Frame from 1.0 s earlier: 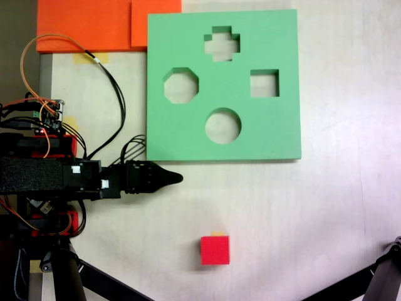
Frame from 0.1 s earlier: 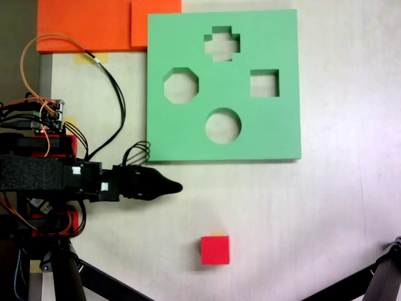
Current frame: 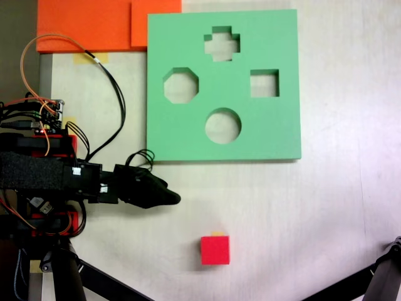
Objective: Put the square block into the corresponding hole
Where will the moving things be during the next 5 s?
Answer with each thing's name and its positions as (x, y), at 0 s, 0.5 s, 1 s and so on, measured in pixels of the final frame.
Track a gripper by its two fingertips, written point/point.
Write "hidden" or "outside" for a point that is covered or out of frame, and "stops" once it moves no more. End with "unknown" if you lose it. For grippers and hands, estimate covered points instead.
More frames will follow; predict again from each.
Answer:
red square block: (216, 250) (216, 250) (216, 250) (216, 250) (216, 250) (216, 250) (212, 245) (205, 235) (214, 200) (245, 126) (254, 93)
gripper: (145, 187)/(166, 185) (126, 194)/(151, 199) (119, 194)/(168, 205) (145, 209)/(203, 230) (159, 215)/(216, 236) (167, 217)/(214, 235) (181, 225)/(210, 237) (171, 224)/(199, 236) (174, 194)/(204, 196) (216, 128)/(242, 113) (225, 102)/(249, 83)

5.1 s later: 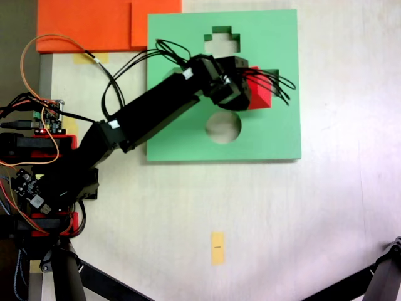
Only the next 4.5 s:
red square block: (255, 88) (263, 73) (264, 76) (265, 78) stops
gripper: (227, 101)/(250, 82) (237, 86)/(258, 66) (236, 87)/(258, 66) (233, 90)/(255, 70) (229, 95)/(254, 72) (196, 111)/(241, 71) (194, 161)/(237, 148) (165, 181)/(190, 177) (147, 184)/(167, 182) (145, 185)/(165, 183)

